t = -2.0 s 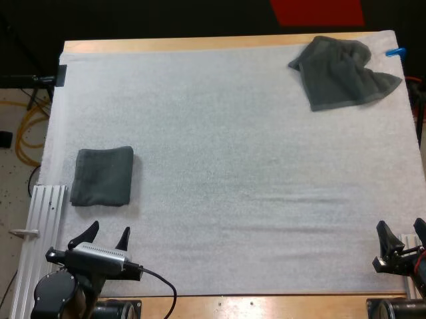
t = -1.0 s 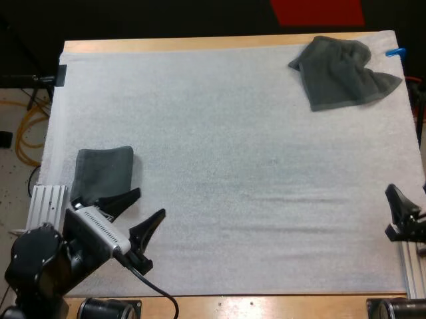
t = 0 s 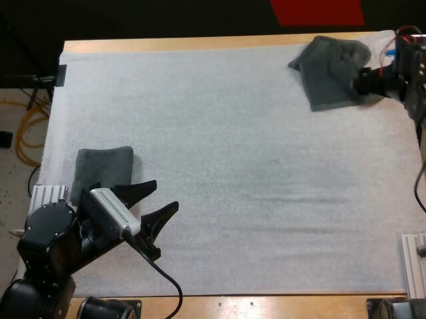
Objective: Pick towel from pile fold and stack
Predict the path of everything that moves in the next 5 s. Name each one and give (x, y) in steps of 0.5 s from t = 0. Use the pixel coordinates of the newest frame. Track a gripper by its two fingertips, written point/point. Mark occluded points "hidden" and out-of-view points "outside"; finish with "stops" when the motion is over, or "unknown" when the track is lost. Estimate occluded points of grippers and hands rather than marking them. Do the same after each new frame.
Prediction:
dark gray towel: (341, 74) (341, 74) (343, 73) (352, 69) (361, 64) (375, 117) (346, 149) (273, 174) (207, 198) (209, 195) (212, 192)
robot's left gripper: (165, 208)/(160, 183) (165, 211)/(160, 185) (166, 211)/(159, 185) (167, 213)/(161, 186) (168, 213)/(161, 186) (168, 213)/(161, 187) (168, 213)/(161, 187) (168, 215)/(161, 188) (168, 224)/(163, 197) stops
robot's right gripper: (387, 90)/(379, 54) (381, 96)/(376, 64) (373, 106)/(371, 92) (381, 78)/(381, 76) (403, 39)/(403, 38) outside (380, 111)/(380, 110) (246, 148)/(246, 148) (216, 193)/(196, 169) (266, 152)/(251, 124) (287, 139)/(277, 110)

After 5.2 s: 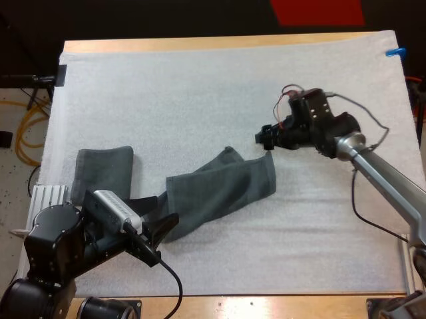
dark gray towel: (213, 191) (213, 191) (213, 191) (218, 181) (235, 172) (248, 194) (243, 228) (251, 238) stops
robot's right gripper: (279, 148)/(269, 120) (275, 147)/(265, 120) (267, 168)/(257, 142) (264, 149)/(264, 149) (290, 113)/(290, 112) (260, 211)/(260, 210) (261, 260)/(260, 260) (285, 256)/(251, 243) (310, 212)/(287, 189) (311, 217)/(297, 199) (304, 216)/(293, 202)

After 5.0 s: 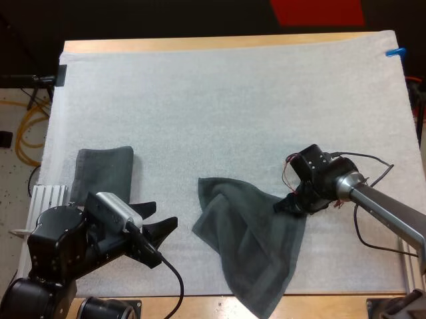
dark gray towel: (251, 238) (255, 236) (258, 234) (258, 234) (257, 234) (257, 224) (254, 180) (245, 181) (236, 212) (237, 202) (239, 190)
robot's left gripper: (165, 228)/(160, 200) (168, 222)/(165, 194) (191, 186)/(190, 159) (213, 185)/(216, 161) (222, 188)/(224, 173) (229, 177)/(229, 177) (209, 136)/(209, 136) (190, 167)/(190, 167) (186, 184)/(186, 184) (196, 143)/(196, 143) (195, 131)/(195, 131)
robot's right gripper: (304, 216)/(293, 202) (315, 207)/(314, 206) (322, 205)/(322, 204) (322, 205)/(322, 204) (322, 205)/(322, 204) (314, 190)/(313, 190) (314, 129)/(314, 129) (308, 162)/(307, 162) (300, 186)/(300, 185) (285, 140)/(285, 140) (292, 128)/(292, 127)

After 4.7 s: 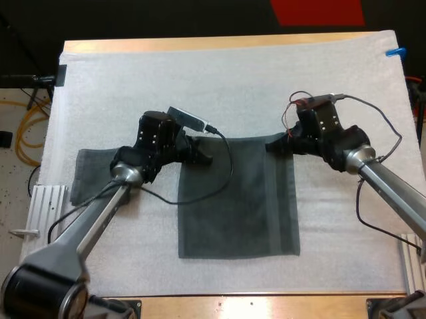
dark gray towel: (238, 197) (240, 186) stops
robot's left gripper: (196, 138)/(196, 138) (192, 128)/(192, 128) (194, 125)/(193, 110) (174, 108)/(172, 88) (143, 169)/(139, 148) (126, 228)/(123, 206) (135, 250)/(135, 229) (136, 250)/(136, 229) (136, 249)/(136, 228) (136, 249)/(136, 228) (141, 243)/(141, 222)
robot's right gripper: (288, 135)/(288, 135) (292, 128)/(292, 127) (293, 120)/(286, 98) (320, 102)/(312, 73) (369, 151)/(364, 117) (375, 217)/(369, 184) (348, 248)/(340, 218) (309, 247)/(302, 218) (299, 247)/(293, 219) (293, 246)/(287, 221) (293, 237)/(293, 235)

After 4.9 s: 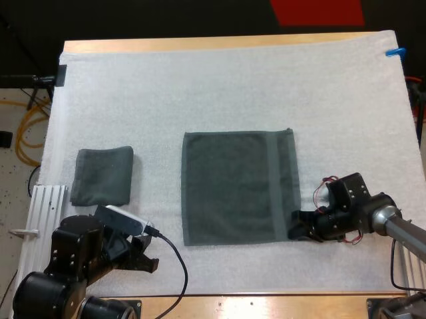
dark gray towel: (242, 187) (242, 187) (242, 187) (242, 187) (242, 187) (242, 195) (241, 191) (241, 179) (242, 172) stops
robot's left gripper: (138, 245)/(138, 223) (166, 254)/(167, 233) (181, 246)/(181, 222) (197, 246)/(197, 217) (199, 246)/(199, 225) (190, 241)/(190, 241) (188, 236)/(188, 236) (208, 186)/(208, 186) (204, 168)/(204, 168) (194, 163)/(193, 163) (195, 156)/(195, 156)
robot's right gripper: (293, 237)/(293, 235) (293, 237)/(293, 235) (293, 237)/(293, 235) (293, 237)/(293, 235) (293, 237)/(293, 235) (301, 236)/(301, 234) (291, 235)/(291, 234) (289, 193)/(289, 191) (287, 171)/(287, 170) (288, 165)/(289, 163) (281, 157)/(291, 128)

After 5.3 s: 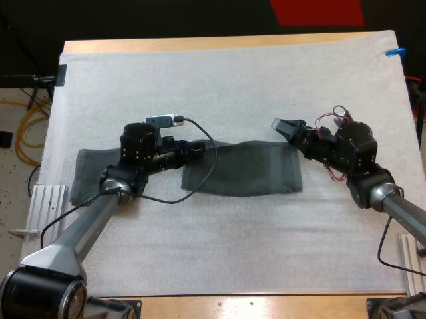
robot's left gripper: (202, 145)/(202, 144) (201, 160)/(199, 150) (192, 162)/(188, 140) (163, 170)/(159, 146) (163, 201)/(156, 168) (164, 215)/(159, 179) (163, 219)/(159, 183) (162, 225)/(158, 189) stops
robot's right gripper: (277, 147)/(290, 114) (275, 150)/(287, 115) (273, 154)/(281, 121) (304, 169)/(307, 132) (338, 200)/(340, 161) (330, 185)/(327, 147) (325, 172)/(321, 137) (314, 180)/(310, 146) (291, 184)/(284, 151) (285, 183)/(278, 156) (280, 179)/(280, 178)

